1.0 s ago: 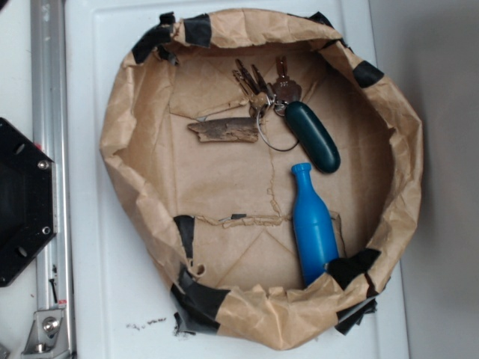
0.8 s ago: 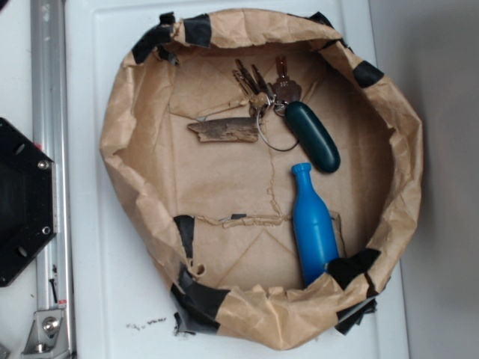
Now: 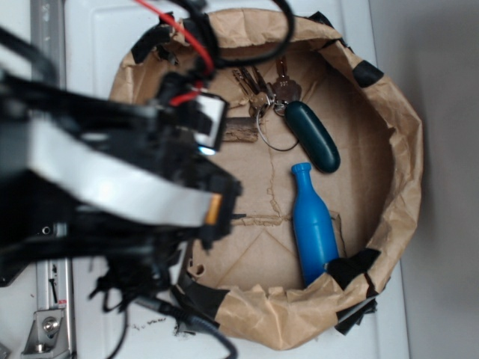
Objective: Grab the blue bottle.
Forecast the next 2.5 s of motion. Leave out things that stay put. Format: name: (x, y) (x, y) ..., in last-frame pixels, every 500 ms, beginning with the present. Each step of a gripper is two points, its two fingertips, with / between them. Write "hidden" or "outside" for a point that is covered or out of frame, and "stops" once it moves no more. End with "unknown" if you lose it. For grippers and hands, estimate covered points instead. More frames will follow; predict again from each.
blue plastic bottle: (314, 230) (314, 230) (317, 234) (327, 227) (317, 178) (301, 129)
robot's right gripper: (207, 120)/(190, 219) (302, 138)/(265, 209) (346, 183)/(304, 236) (342, 219)/(303, 257) (319, 142)/(285, 203) (254, 90)/(260, 174)

